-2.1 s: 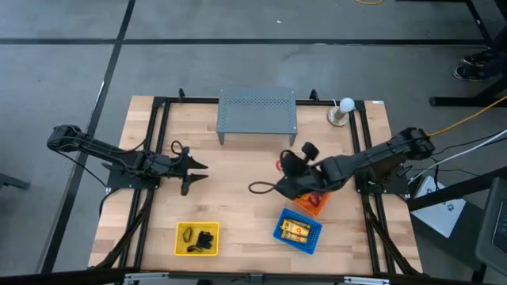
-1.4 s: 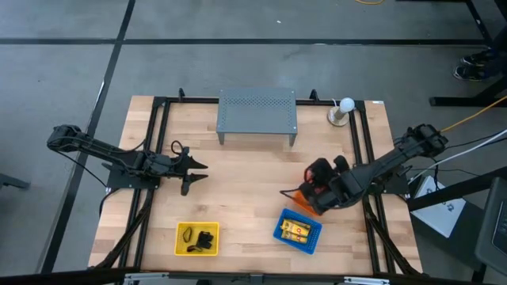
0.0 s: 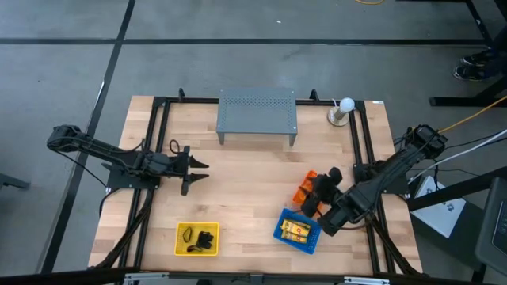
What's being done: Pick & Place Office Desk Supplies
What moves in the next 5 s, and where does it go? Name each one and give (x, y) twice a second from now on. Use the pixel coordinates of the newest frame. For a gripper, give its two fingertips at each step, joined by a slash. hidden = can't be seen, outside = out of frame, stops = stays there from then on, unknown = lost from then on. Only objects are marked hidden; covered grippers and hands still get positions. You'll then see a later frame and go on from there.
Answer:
robot's left gripper: (209, 167)/(209, 175) (208, 163)/(208, 171) (204, 162)/(203, 171) (204, 163)/(203, 172) (204, 164)/(203, 173) (204, 166)/(202, 175) (203, 170)/(201, 179) stops
robot's right gripper: (300, 187)/(308, 179) (297, 193)/(303, 182) (296, 188)/(303, 178) (289, 181)/(297, 172) (292, 174)/(301, 168) (275, 172)/(282, 164) (263, 175)/(269, 166) (294, 180)/(303, 177) (317, 198)/(327, 199) (316, 201)/(327, 202) (320, 198)/(330, 199)

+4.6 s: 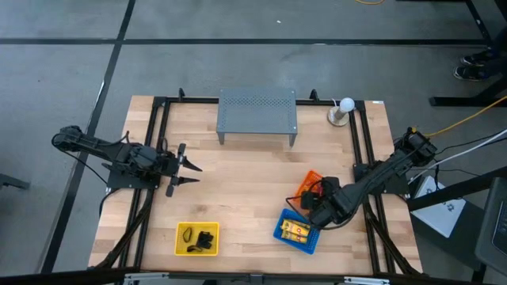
orange basket: (313, 193) (312, 193) (311, 194) (308, 188) (300, 158) (294, 130) (292, 113) (289, 99) (284, 101) stops
robot's right gripper: (317, 200)/(327, 201) (321, 197)/(331, 198) (320, 201)/(328, 202) (319, 197)/(320, 197) (320, 173)/(320, 173) (304, 127)/(304, 127) (299, 107)/(299, 107) (299, 102)/(299, 102) (295, 105)/(295, 105) stops

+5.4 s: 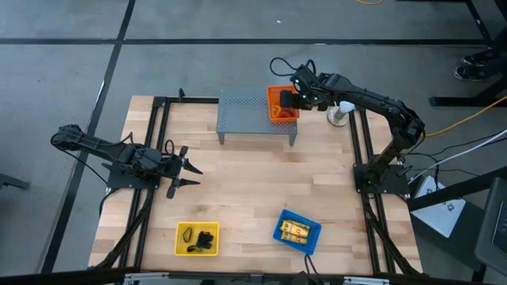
robot's left gripper: (203, 175)/(201, 183) (203, 175)/(201, 184) (203, 176)/(201, 184) (204, 174)/(203, 182) (219, 178)/(217, 186) (242, 190)/(239, 198) (262, 223)/(258, 231) (277, 239)/(273, 248) (279, 242)/(274, 251) (273, 245)/(269, 254) (271, 249)/(266, 257)
robot's right gripper: (292, 106)/(295, 106) (291, 106)/(296, 106) (293, 94)/(303, 95) (283, 67)/(295, 63) (290, 127)/(302, 118) (290, 161)/(301, 152) (308, 177)/(318, 165) (318, 194)/(324, 182) (298, 215)/(306, 202) (278, 278)/(276, 260) (312, 260)/(317, 244)

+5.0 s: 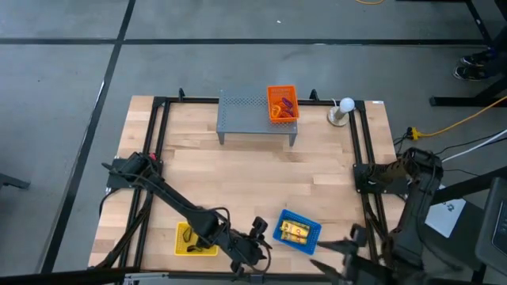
robot's left gripper: (271, 249)/(266, 257) (279, 243)/(274, 252) (279, 242)/(274, 251) (277, 244)/(272, 253) (286, 227)/(282, 236) (285, 238)/(281, 247) (287, 230)/(283, 239) (288, 223)/(286, 232) (287, 240)/(283, 249) stops
robot's right gripper: (312, 260)/(317, 244) (326, 266)/(328, 249) (314, 283)/(306, 267) (369, 241)/(359, 229) (360, 234)/(350, 224) stops

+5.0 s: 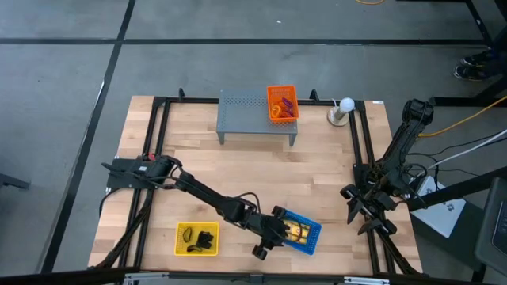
blue basket with glue sticks: (297, 232) (297, 232) (299, 234) (297, 234) (296, 231) (292, 226) (282, 209) (271, 182) (255, 160) (243, 142) (239, 126)
robot's left gripper: (287, 238)/(283, 246) (287, 240)/(284, 246) (286, 243)/(286, 243) (280, 241)/(280, 241) (283, 235)/(280, 240) (279, 236)/(279, 237) (274, 218)/(273, 218) (268, 198)/(268, 198) (256, 177)/(256, 177) (248, 158)/(248, 158) (247, 139)/(247, 139)

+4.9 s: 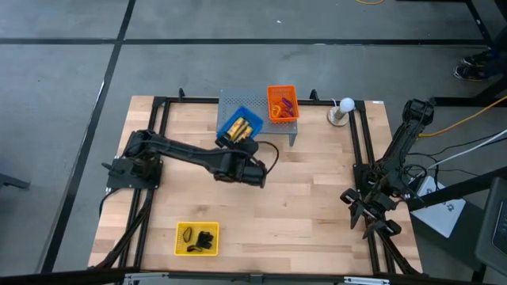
blue basket with glue sticks: (240, 128) (236, 115) (236, 106) stops
robot's left gripper: (247, 142)/(247, 143) (242, 126)/(243, 126) (245, 113)/(245, 113) (243, 110)/(247, 113) (243, 112)/(249, 118) (230, 99)/(233, 104) (221, 87)/(224, 91) (220, 87)/(223, 92) (223, 90)/(226, 95) stops
robot's right gripper: (363, 238)/(352, 229) (363, 238)/(352, 229) (363, 239)/(351, 230) (362, 239)/(351, 230) (362, 239)/(351, 230) (361, 239)/(350, 230) (354, 233)/(344, 223) (353, 233)/(343, 222) (348, 229)/(340, 218) stops

